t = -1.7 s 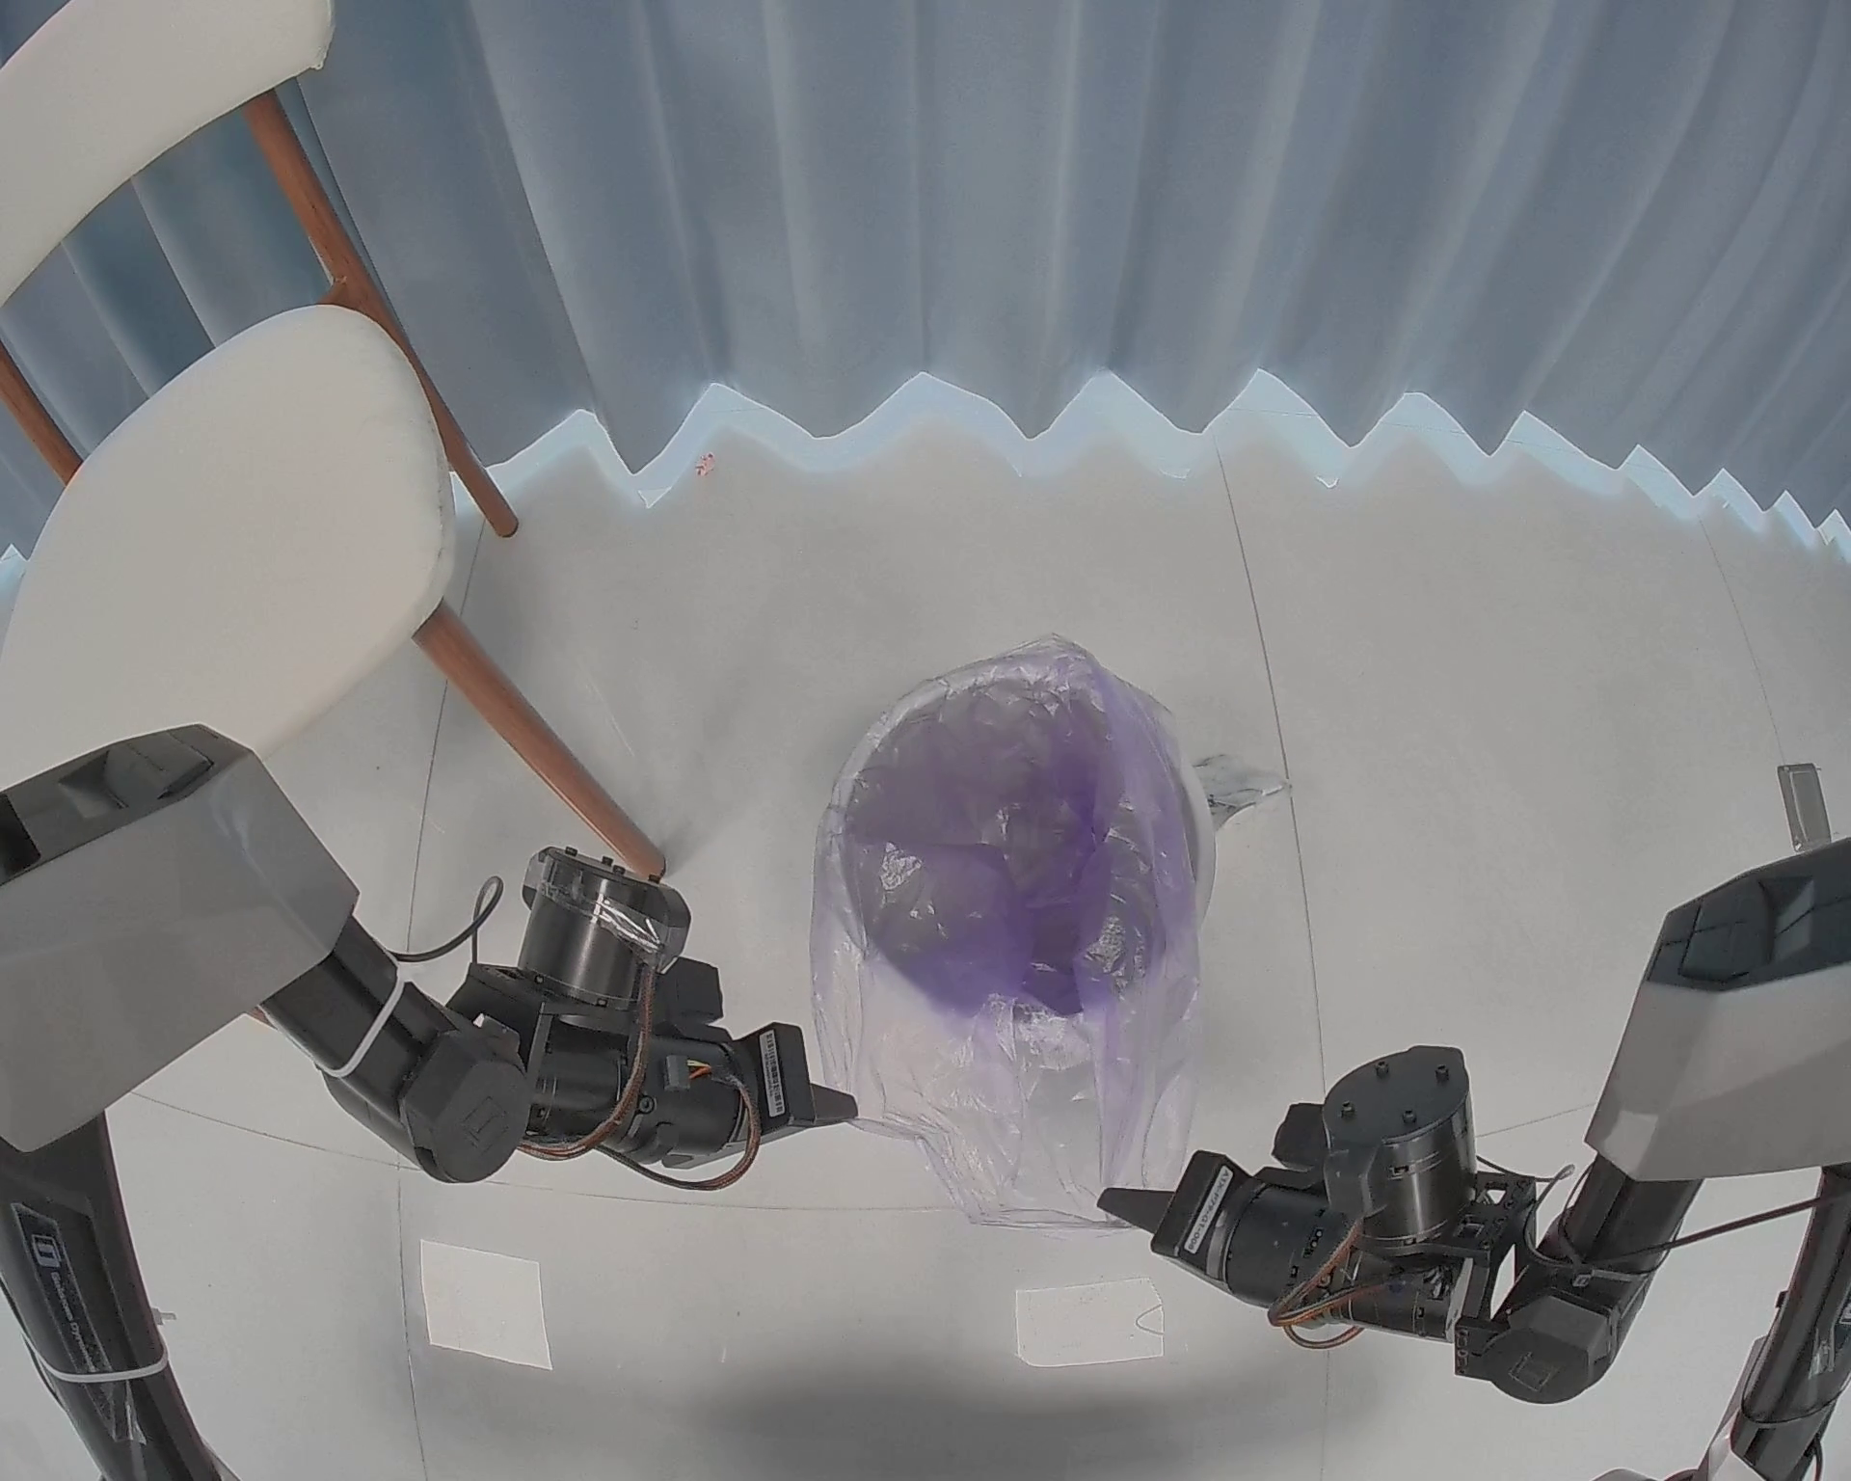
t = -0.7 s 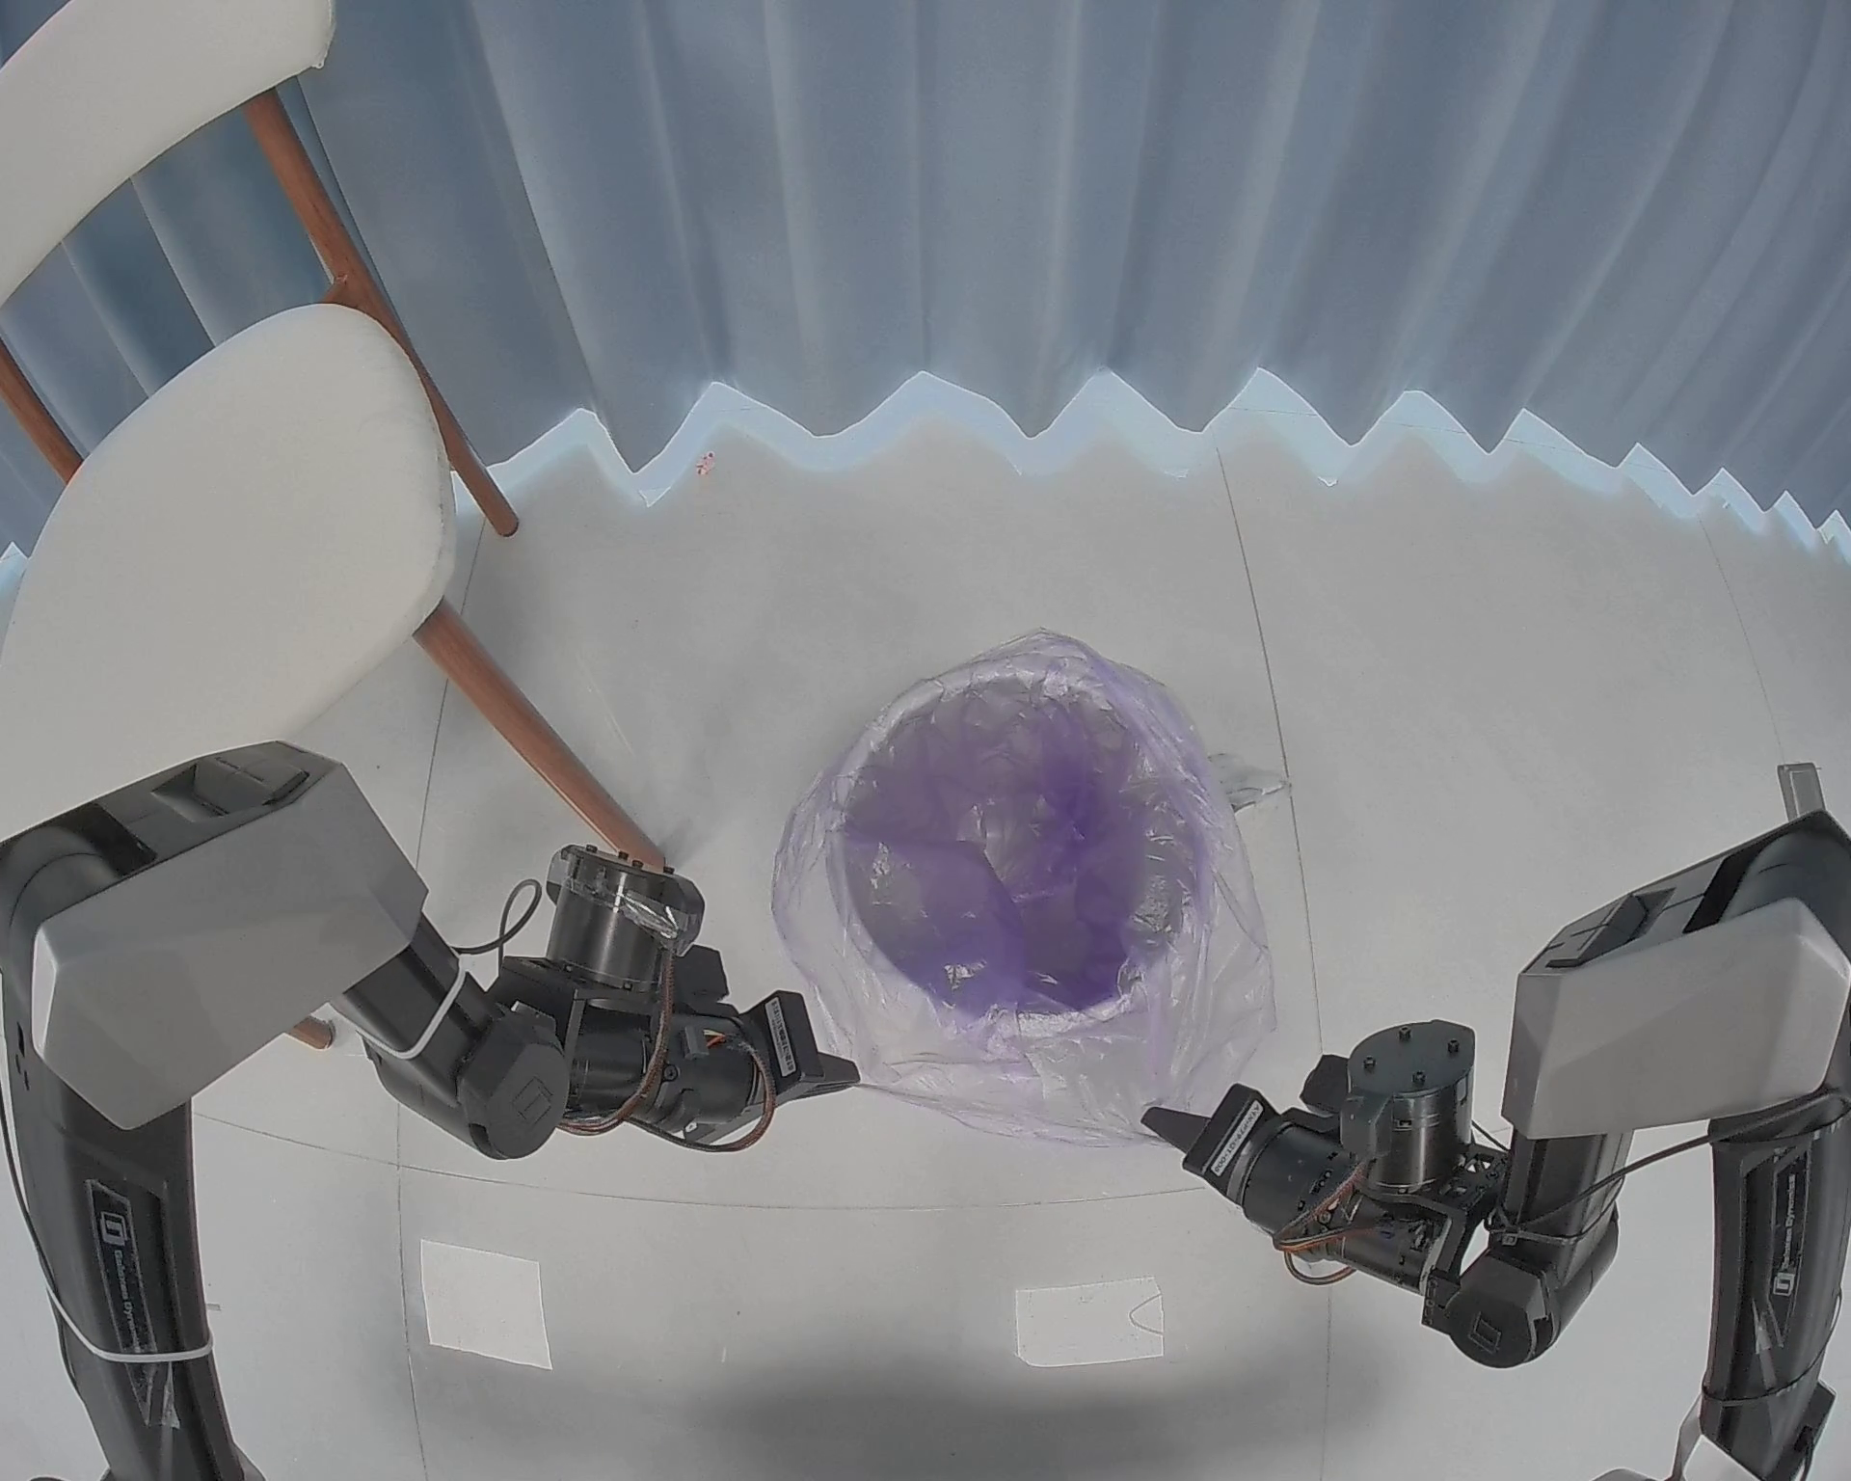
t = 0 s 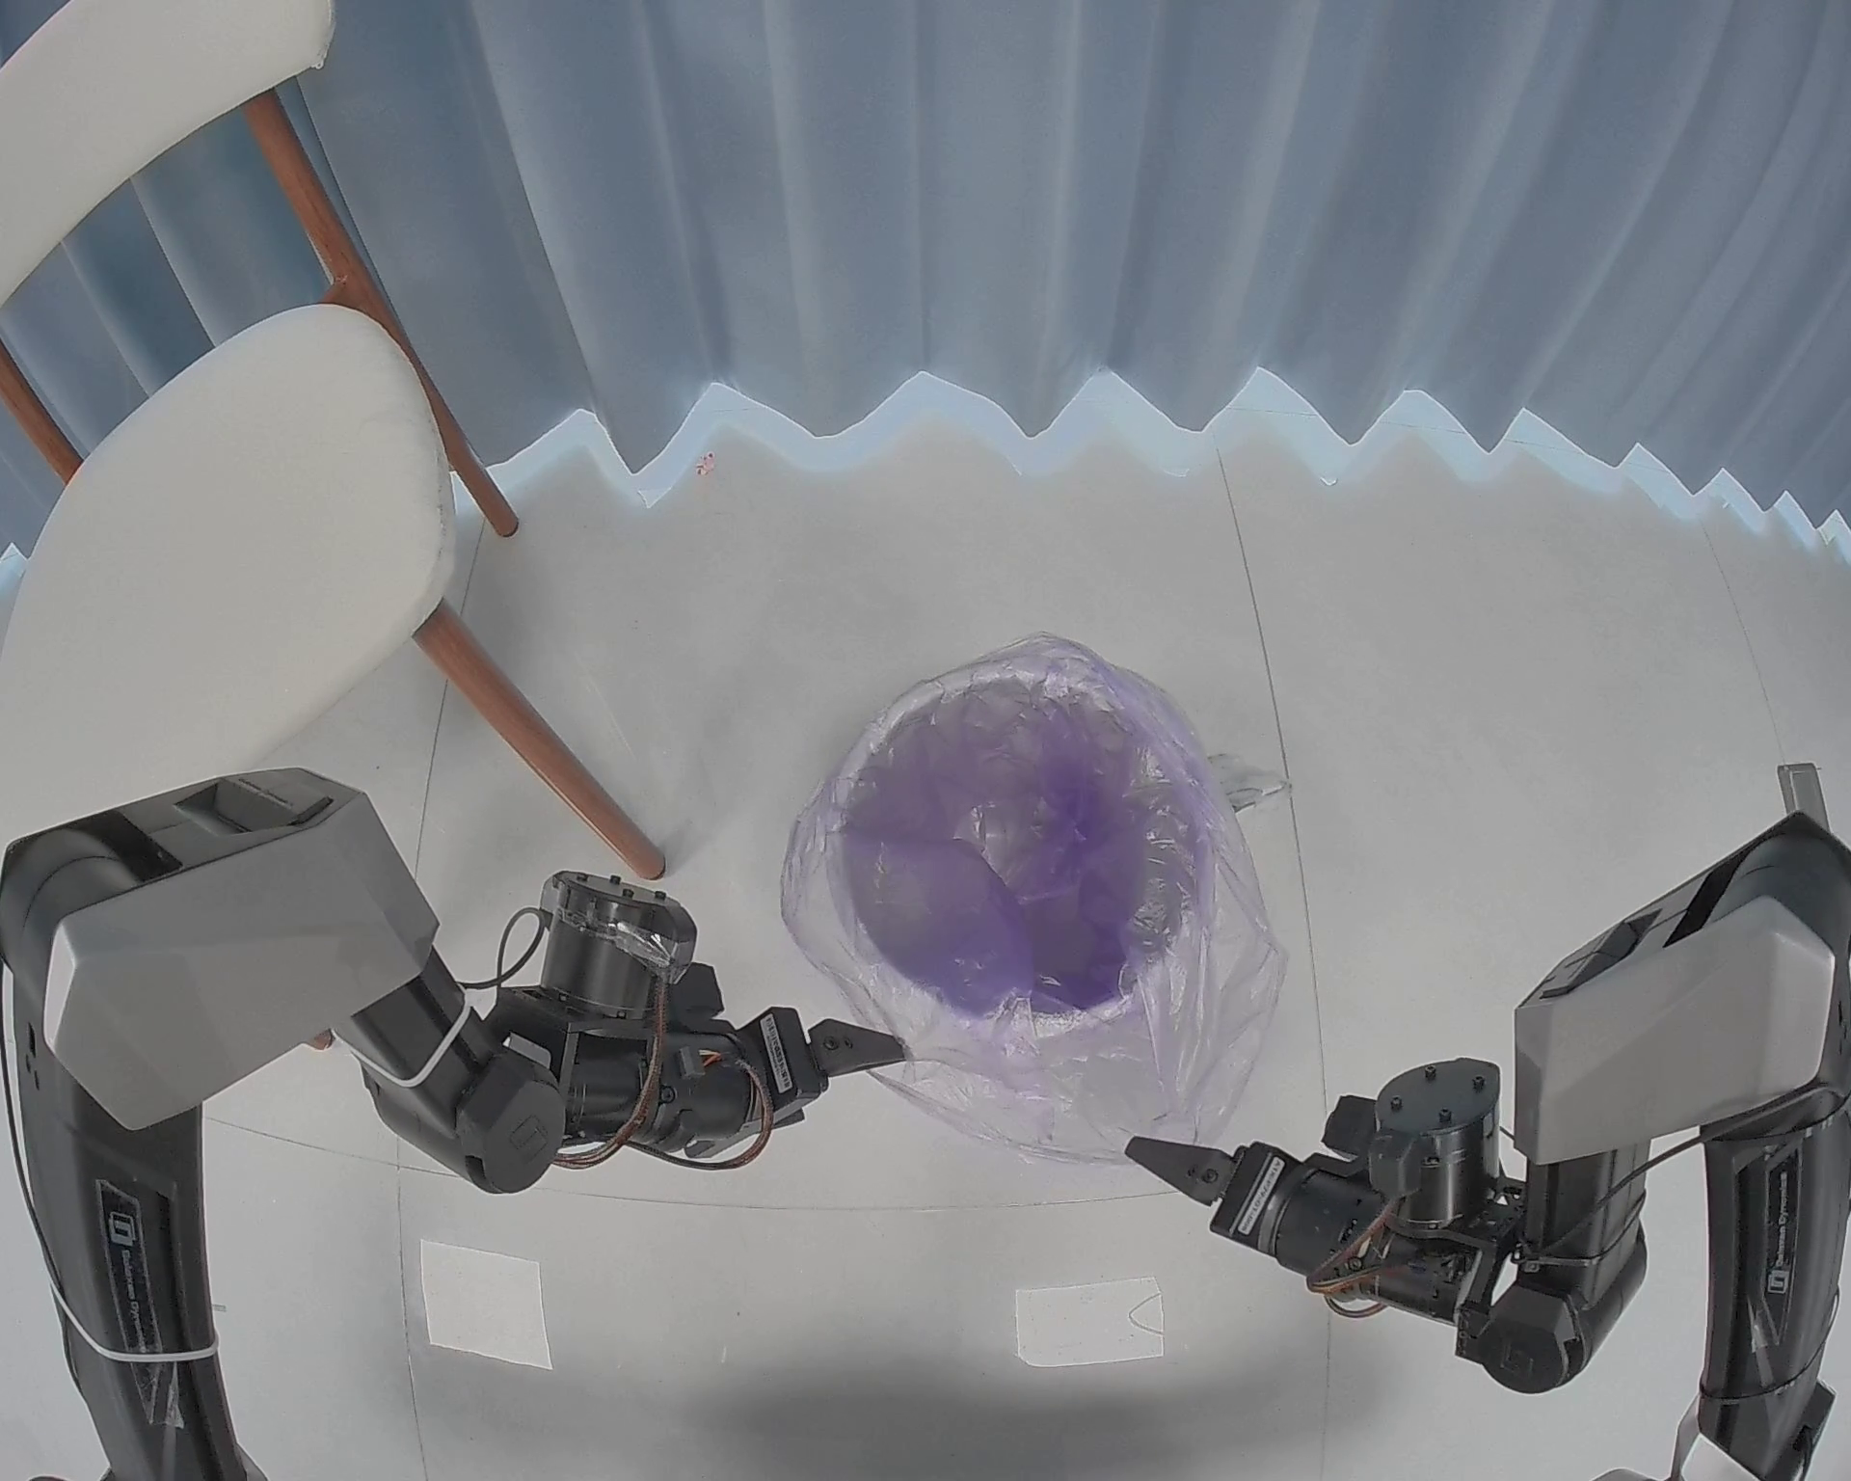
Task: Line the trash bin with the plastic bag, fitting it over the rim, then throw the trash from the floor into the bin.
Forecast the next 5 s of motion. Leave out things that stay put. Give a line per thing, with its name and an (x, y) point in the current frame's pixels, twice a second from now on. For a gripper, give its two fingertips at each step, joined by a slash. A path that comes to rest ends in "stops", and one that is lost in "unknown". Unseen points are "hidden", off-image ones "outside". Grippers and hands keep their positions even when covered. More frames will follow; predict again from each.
robot's left gripper: (804, 1108)/(903, 1050) (779, 1065)/(887, 1017) (752, 956)/(858, 902) (739, 910)/(850, 870) (633, 712)/(745, 709) (617, 661)/(718, 670) (662, 713)/(771, 747) (695, 751)/(809, 803) (738, 804)/(860, 883) (766, 841)/(893, 940) (773, 855)/(905, 969)
robot's right gripper: (1139, 1153)/(1226, 1195) (1185, 1114)/(1270, 1143) (1252, 998)/(1341, 1022) (1231, 974)/(1345, 951) (1166, 884)/(1290, 825) (1149, 851)/(1263, 798) (1227, 794)/(1233, 792) (1276, 734)/(1280, 737) (1290, 796)/(1293, 800) (1257, 873)/(1260, 876) (1240, 826)/(1289, 892)

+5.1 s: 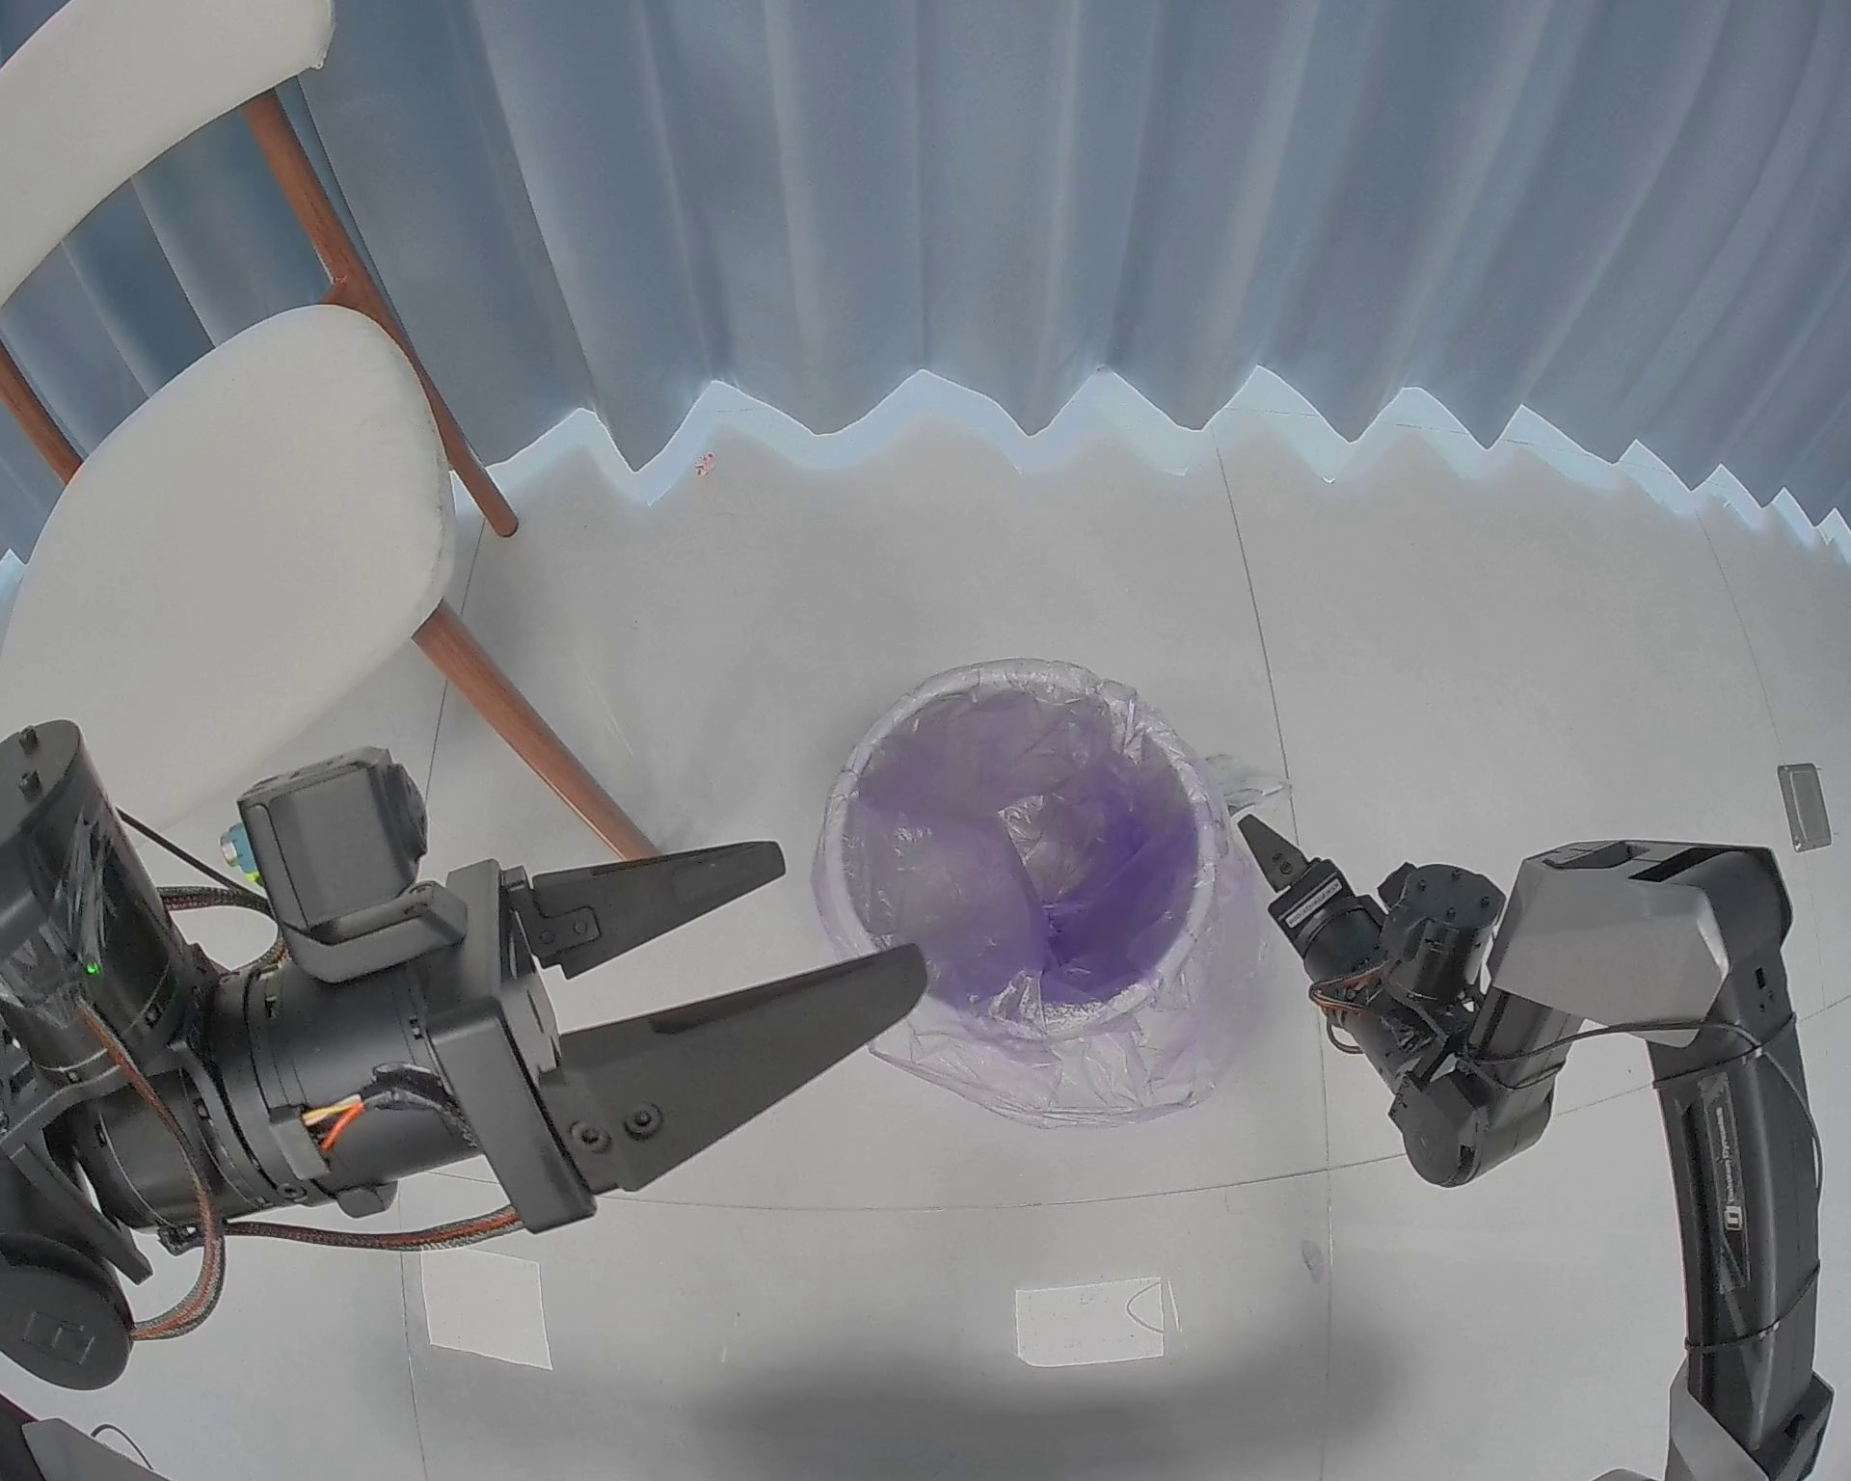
robot's left gripper: (774, 857)/(906, 973) (780, 878)/(914, 999) (789, 893)/(940, 1006) (791, 892)/(944, 1003) (795, 904)/(948, 1015) (793, 894)/(948, 993) (836, 982)/(989, 1052) (804, 973)/(935, 995) (755, 971)/(866, 964) (763, 988)/(868, 991) (789, 1013)/(896, 1024)
robot's right gripper: (1249, 828)/(1299, 900) (1258, 1017)/(1340, 1063) (1122, 1088)/(1221, 1105) (1085, 1045)/(1186, 1069) (1108, 1009)/(1204, 1041) (1116, 1088)/(1214, 1120) (1120, 1118)/(1214, 1145) (1124, 1104)/(1217, 1134) (1119, 1120)/(1214, 1148) (1117, 1128)/(1212, 1155) (1108, 1136)/(1205, 1162)

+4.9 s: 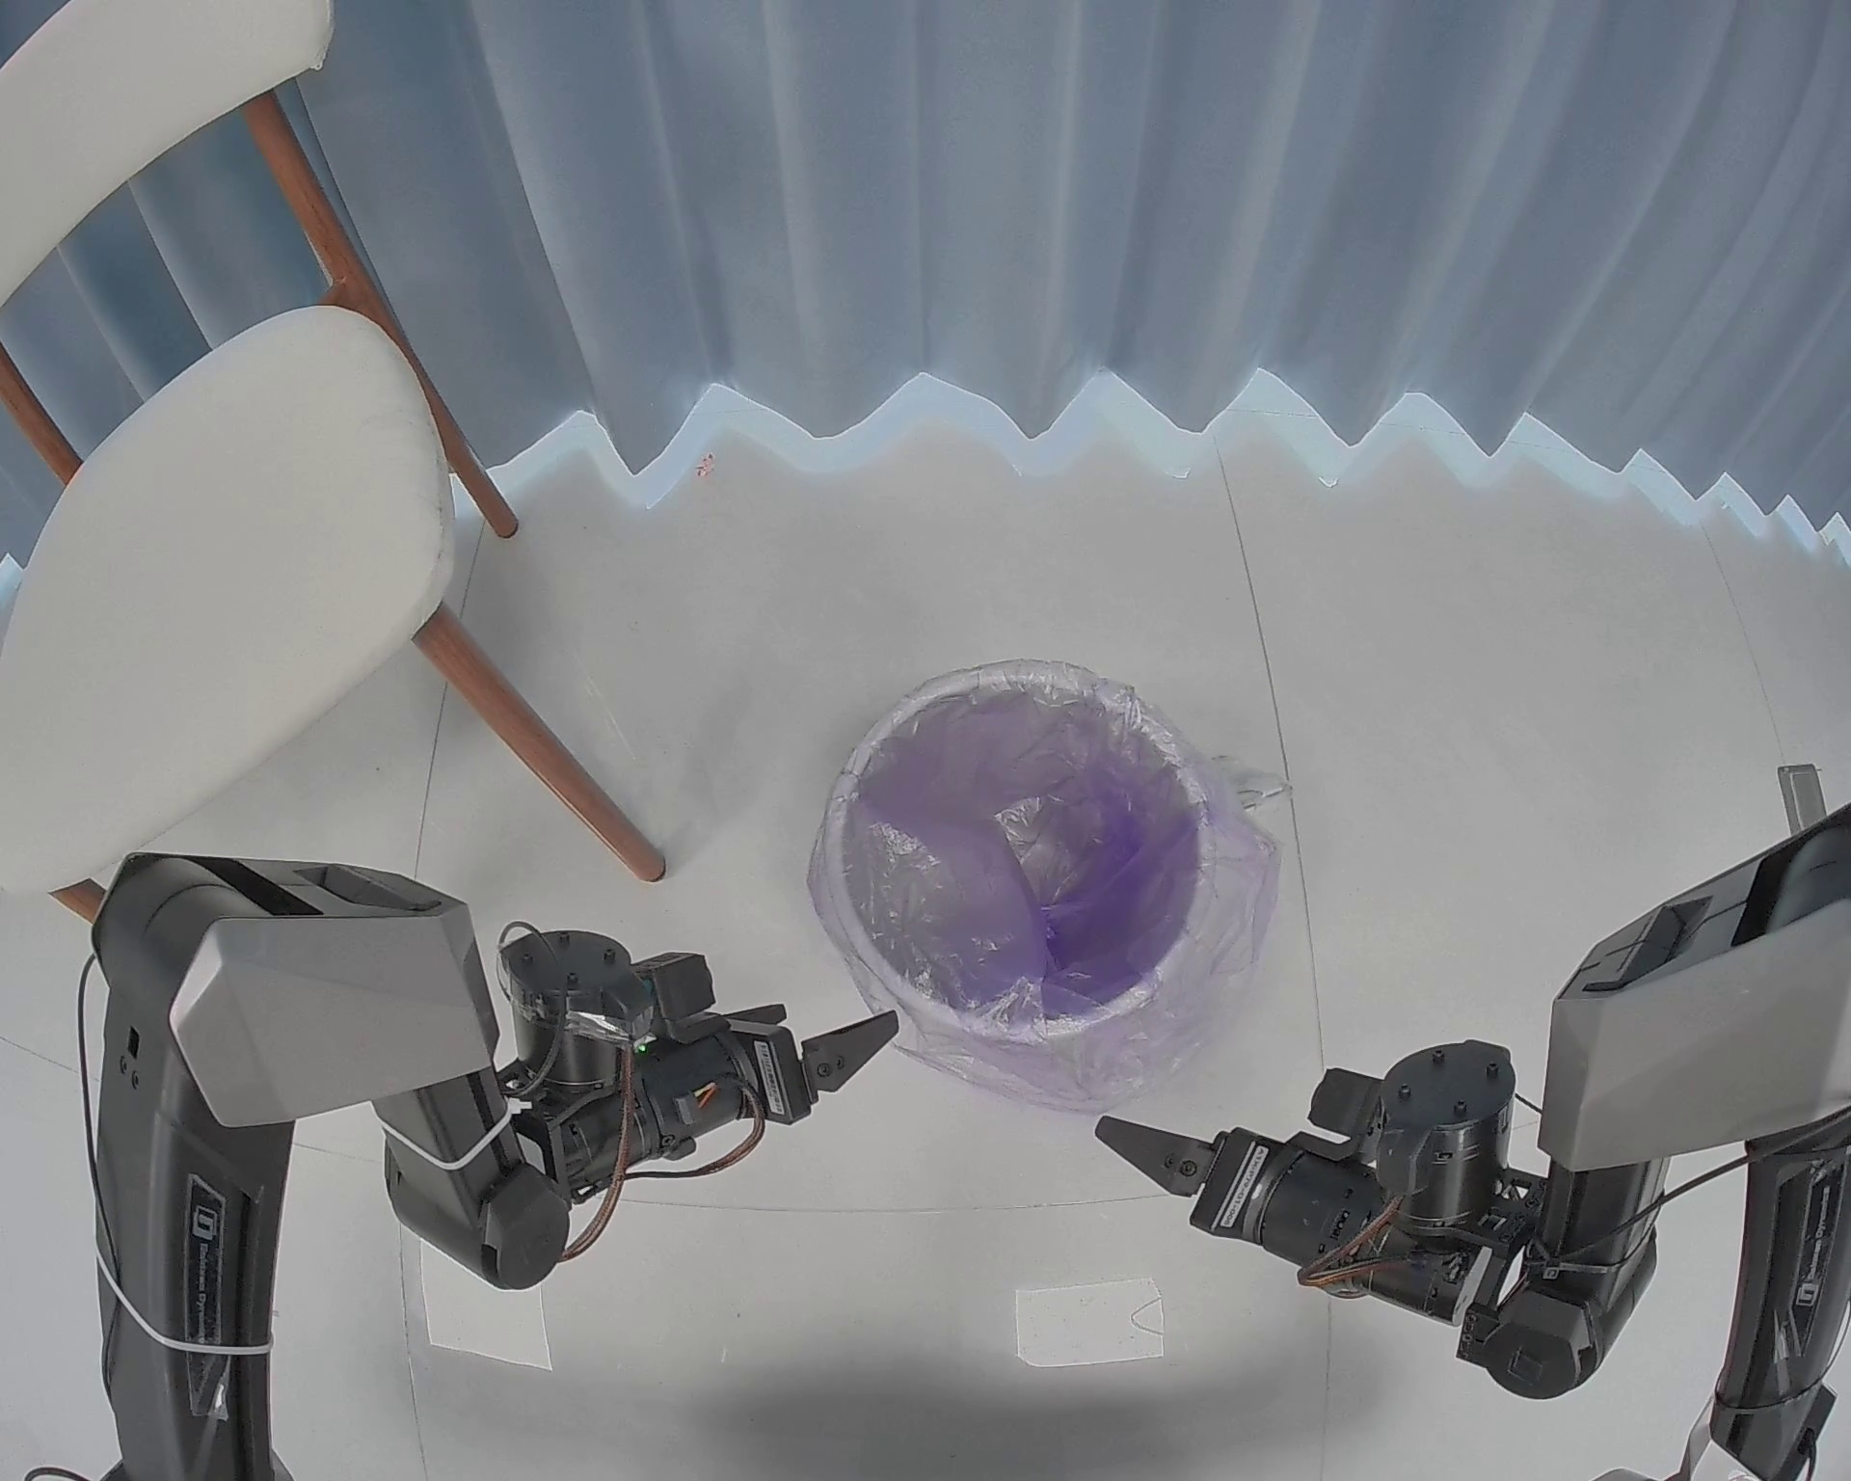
robot's left gripper: (784, 1010)/(890, 1021) (800, 1006)/(906, 1017) (817, 988)/(894, 997) (850, 988)/(855, 988) (857, 1005)/(862, 1005) (848, 1019)/(852, 1018) (807, 1033)/(890, 1015) (795, 1054)/(885, 1033) (781, 1061)/(873, 1043) (729, 1002)/(813, 973) (714, 940)/(778, 883)
robot's right gripper: (1111, 1133)/(1207, 1160) (1103, 1142)/(1200, 1166) (1100, 1144)/(1197, 1168) (1099, 1145)/(1197, 1169) (1099, 1147)/(1197, 1171) (1095, 1161)/(1194, 1184) stops

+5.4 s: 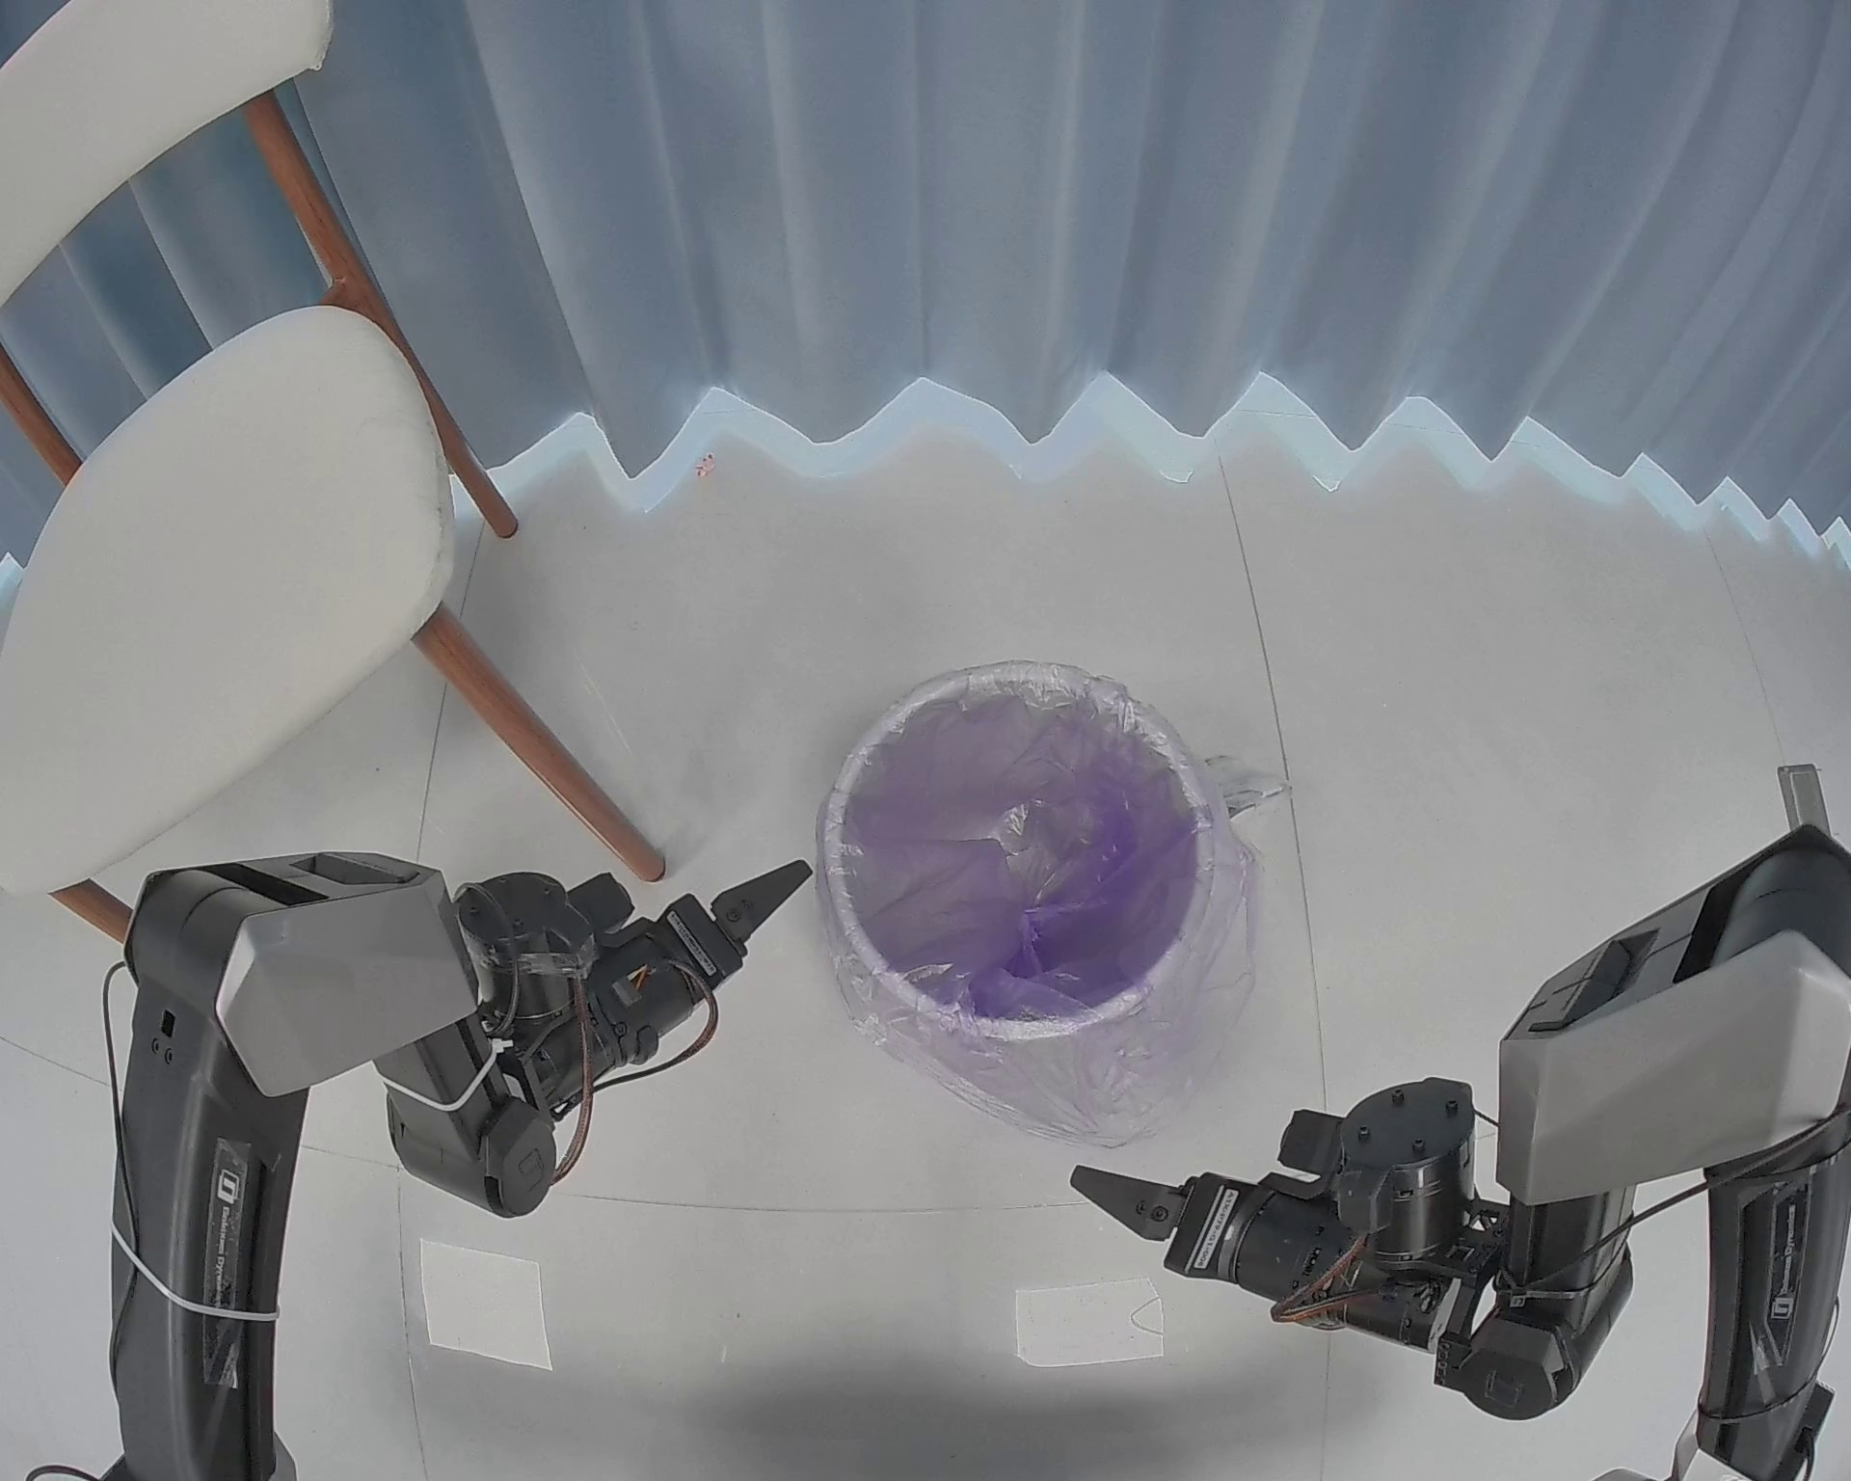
translucent purple plastic bag: (1038, 891) (1038, 891) (1038, 891) (1038, 891) (1038, 891) (1037, 880) (1036, 878) (1037, 917) (1038, 955) (1038, 968) (1037, 911)
crumpled white trash: (1221, 810) (1221, 810) (1221, 810) (1221, 810) (1221, 810) (1219, 804) (1219, 804) (1225, 832) (1231, 860) (1234, 869) (1225, 829)
robot's left gripper: (744, 928)/(803, 870) (780, 932)/(842, 883) (807, 922)/(810, 919) (801, 941)/(804, 939) (752, 884)/(756, 881) (746, 763)/(751, 761) (721, 660)/(726, 658) (612, 622)/(704, 598) (563, 586)/(652, 563) (567, 558)/(657, 534) (583, 538)/(675, 516)
robot's right gripper: (1085, 1182)/(1185, 1202) (1083, 1186)/(1184, 1205) (1082, 1193)/(1183, 1212) (1083, 1195)/(1184, 1213) (1102, 1137)/(1197, 1169) (1232, 938)/(1319, 982) (1265, 738)/(1356, 787) (1266, 686)/(1356, 719) (1275, 794)/(1361, 814) (1284, 711)/(1369, 746) (1279, 791)/(1371, 803)

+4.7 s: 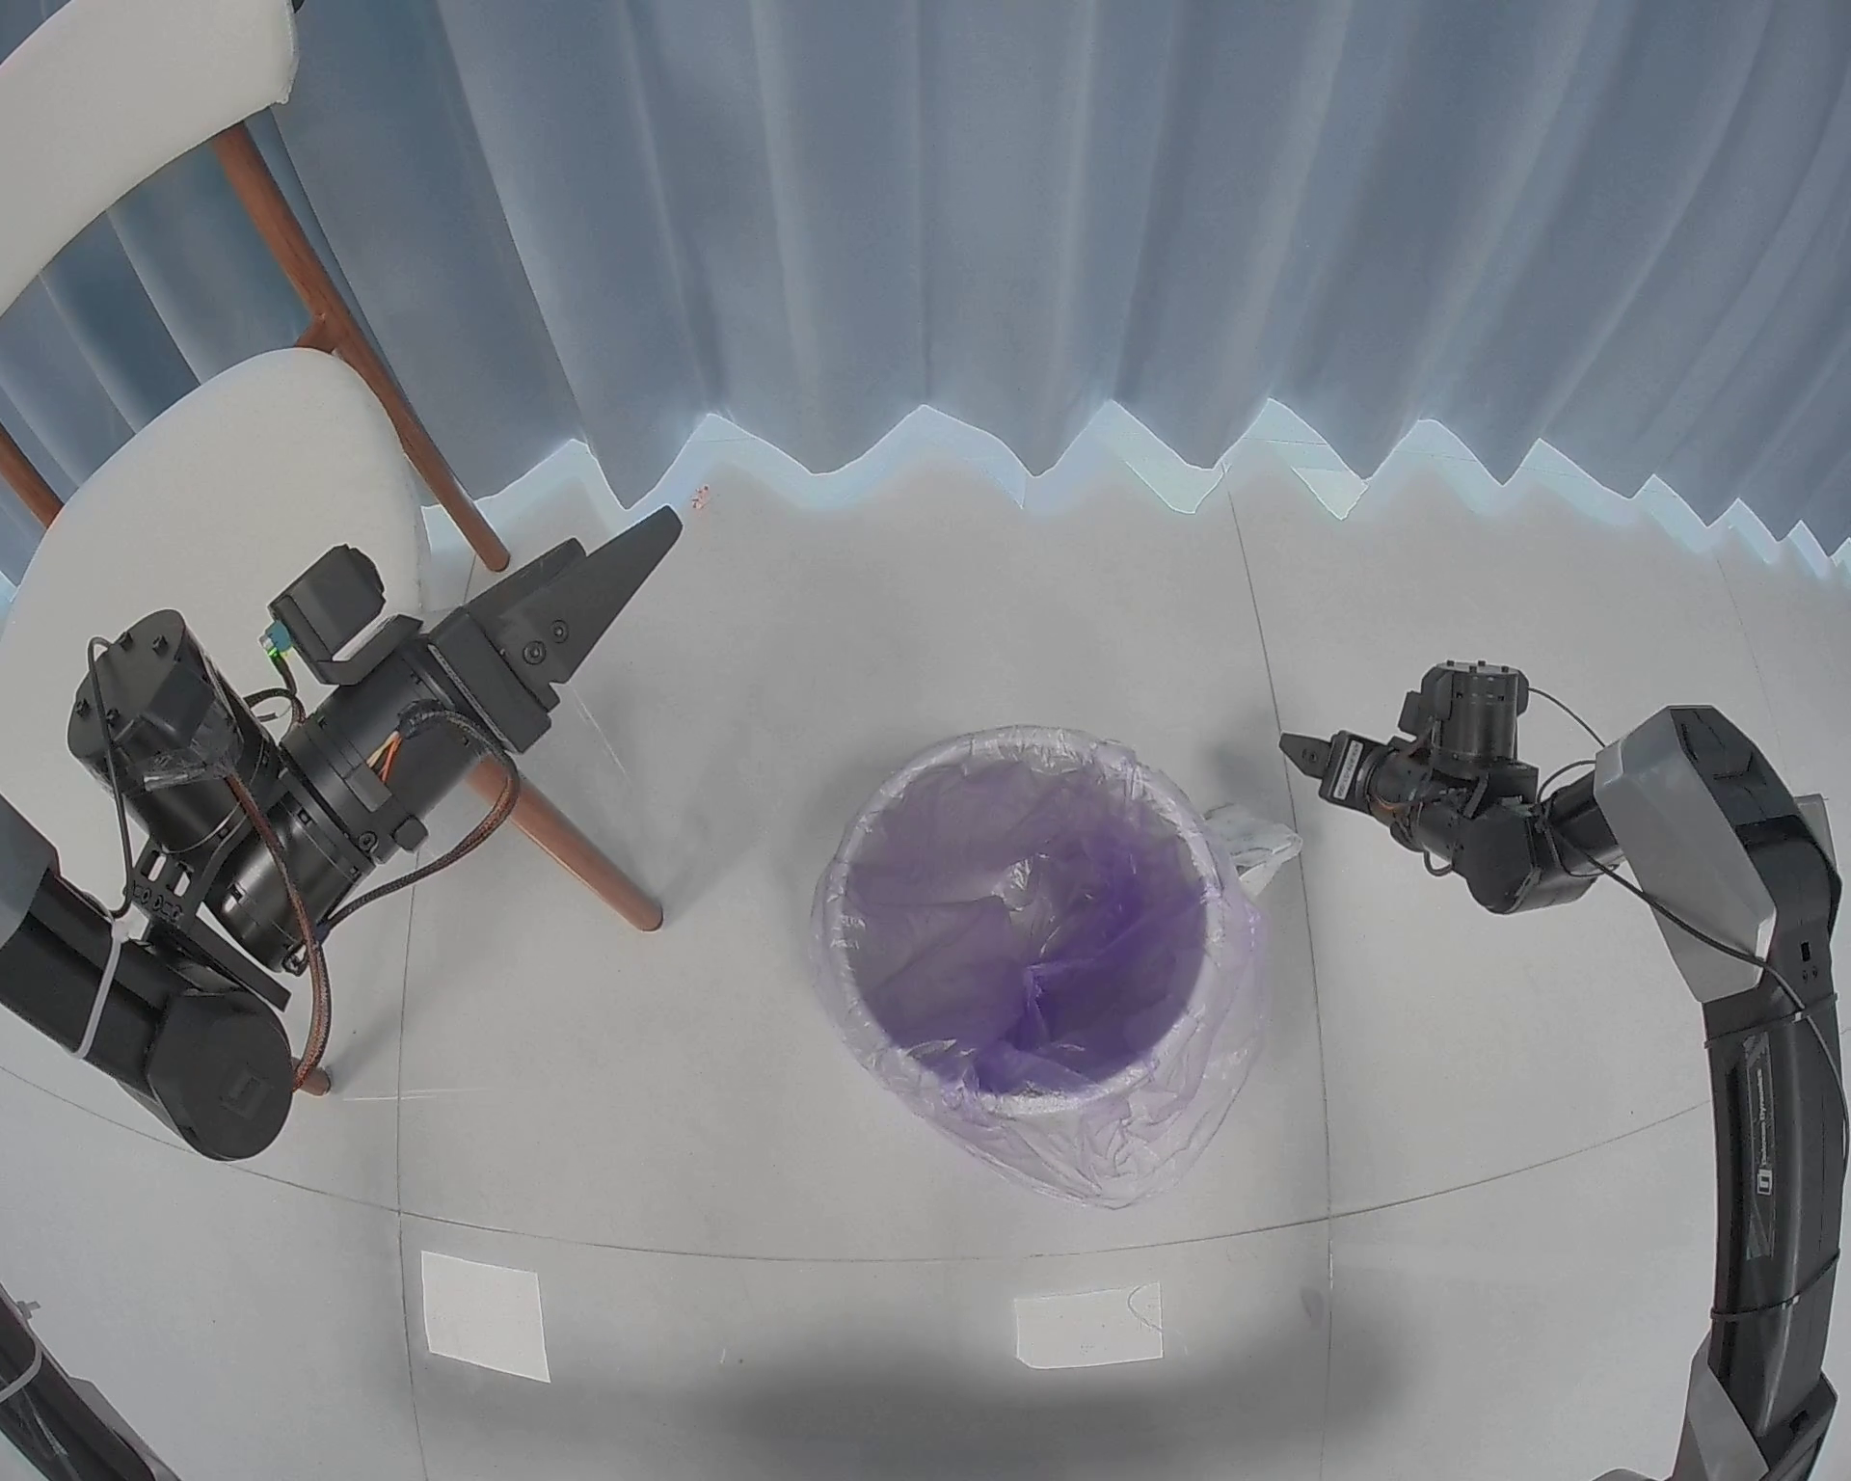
translucent purple plastic bag: (1038, 957) (1035, 879) (1035, 879) (1035, 879) (1035, 879) (1035, 879) (1035, 879) (1035, 879) (1035, 879) (1035, 879) (1035, 900)
crumpled white trash: (1232, 862) (1221, 807) (1223, 804) (1229, 772) (1226, 772) (1226, 772) (1227, 773) (1241, 778) (1294, 756) (1293, 686) (1278, 693)
robot's left gripper: (573, 547)/(663, 523) (583, 535)/(679, 520) (587, 546)/(685, 535) (586, 545)/(685, 533) (577, 532)/(677, 520) (579, 524)/(679, 514) (585, 535)/(686, 528) (604, 562)/(706, 559) (608, 566)/(711, 563) (613, 565)/(717, 564) (592, 558)/(694, 559)
robot's right gripper: (1288, 747)/(1377, 773) (1242, 769)/(1336, 776) (1198, 809)/(1287, 811) (1300, 754)/(1305, 755) (1378, 702)/(1383, 704) (1324, 649)/(1422, 678) (1242, 715)/(1332, 736) (1215, 841)/(1277, 852) (1270, 817)/(1278, 819) (1326, 763)/(1333, 765) (1386, 829)/(1393, 830)

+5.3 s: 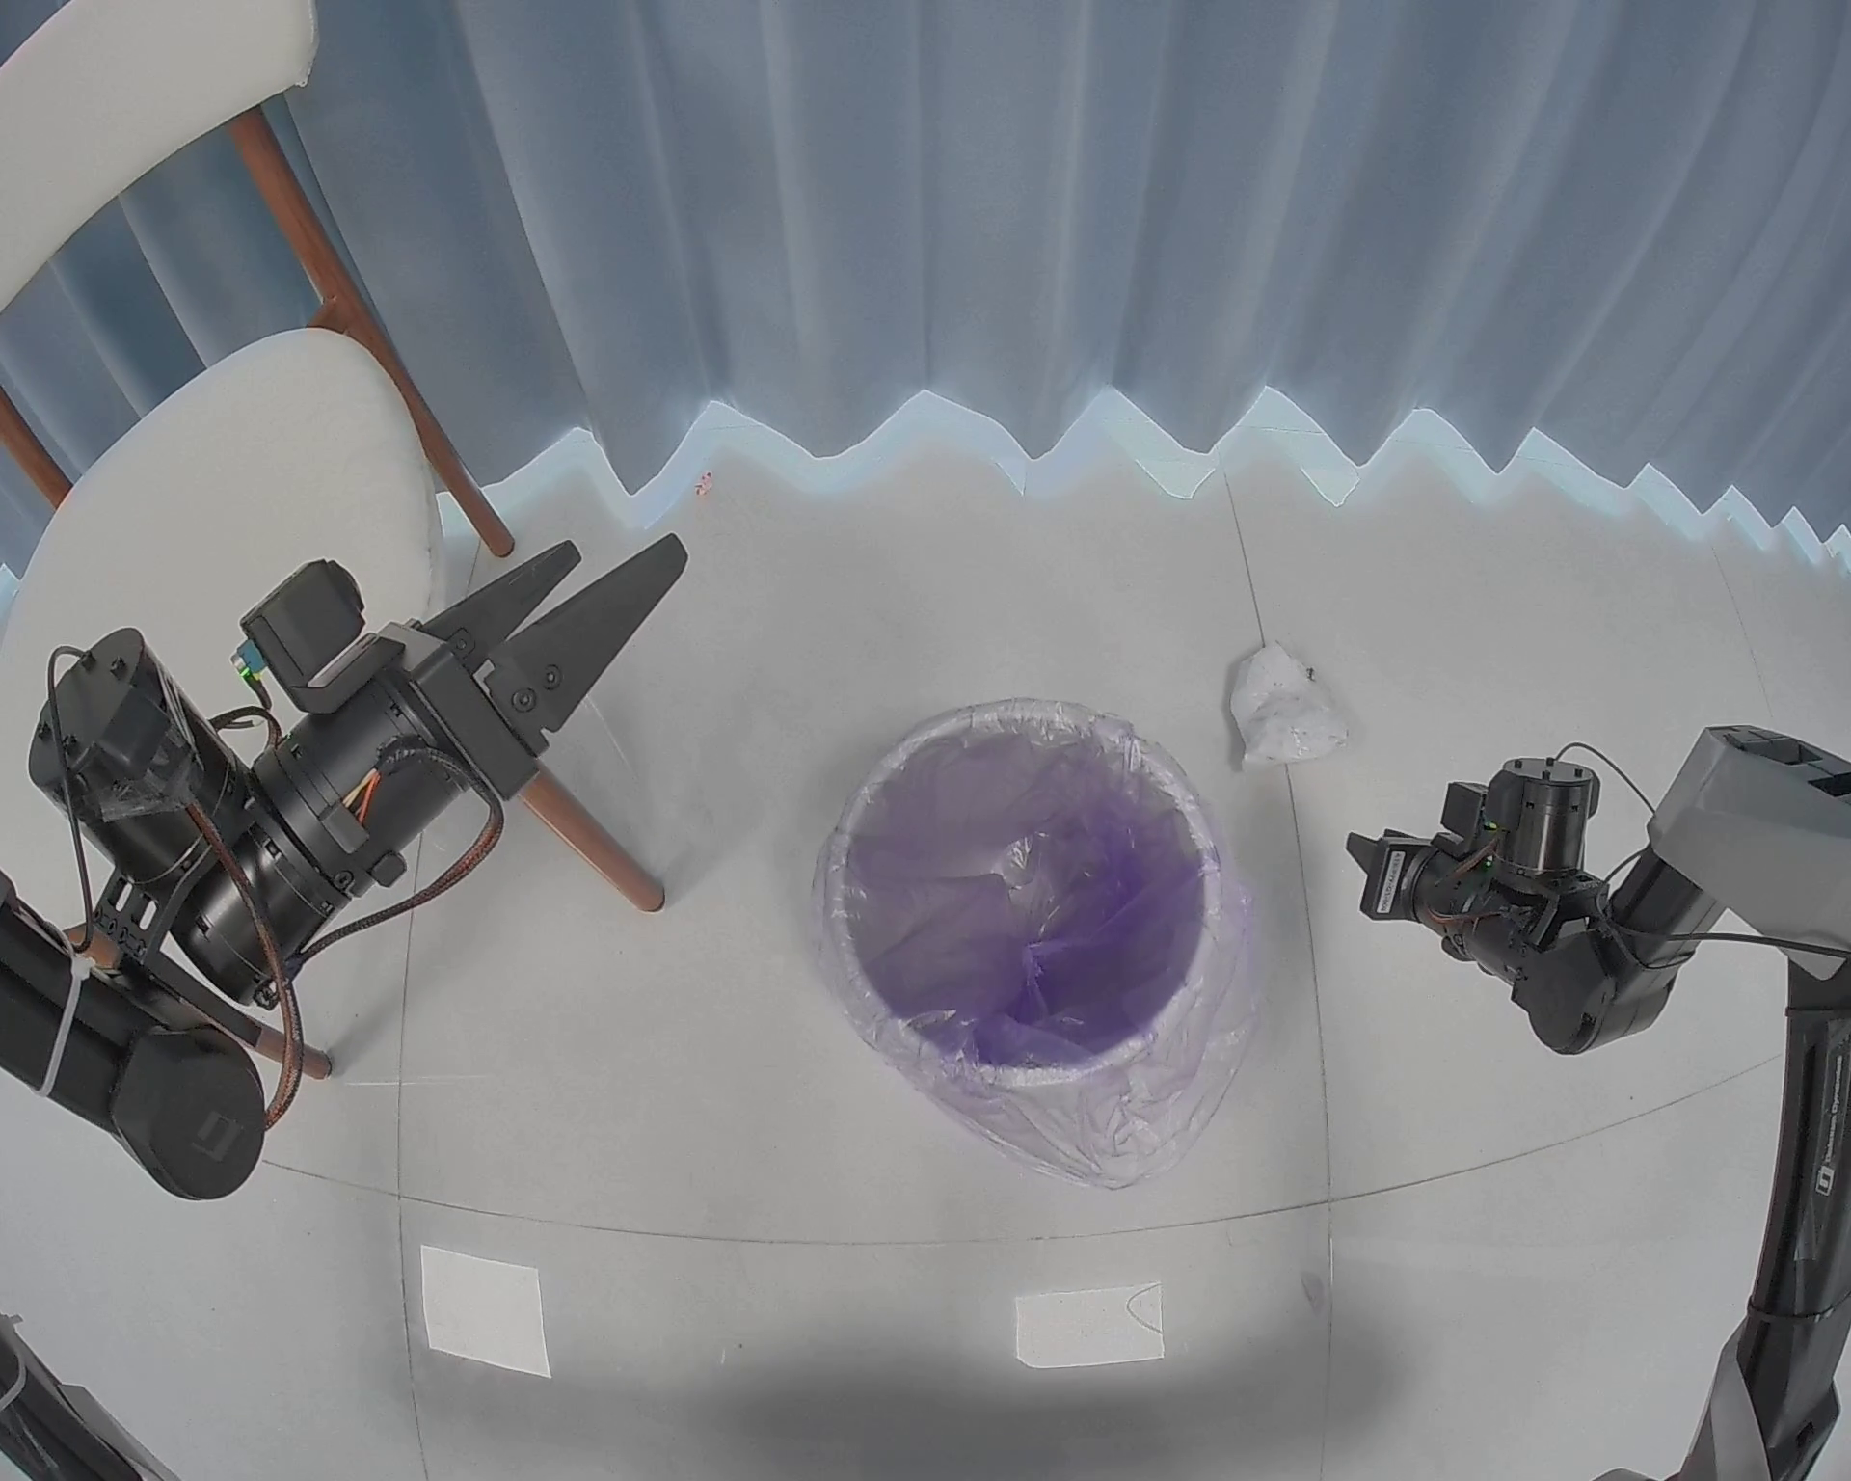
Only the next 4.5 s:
translucent purple plastic bag: (1035, 931) (1037, 959) (1039, 987) (1041, 1015) stops
crumpled white trash: (1281, 709) (1297, 727) (1312, 745) (1328, 764) (1371, 709) (1399, 766) (1333, 948) (1150, 1025) (1009, 1050) (983, 1056)
robot's left gripper: (570, 550)/(669, 552) (709, 603)/(823, 638) (813, 716)/(943, 798) (814, 727)/(947, 819) (809, 725)/(943, 819) (784, 703)/(925, 807) (704, 621)/(867, 671) (701, 604)/(868, 638) (709, 606)/(880, 645) (621, 542)/(801, 556)
robot's right gripper: (1359, 843)/(1393, 844) (1312, 808)/(1409, 815) (1286, 794)/(1377, 800) (1325, 775)/(1354, 779) (1361, 706)/(1392, 712) (1413, 767)/(1445, 770) (1343, 1035)/(1374, 1010) (1140, 1054)/(1183, 1028) (1070, 1007)/(1190, 949) (1418, 790)/(1521, 766)

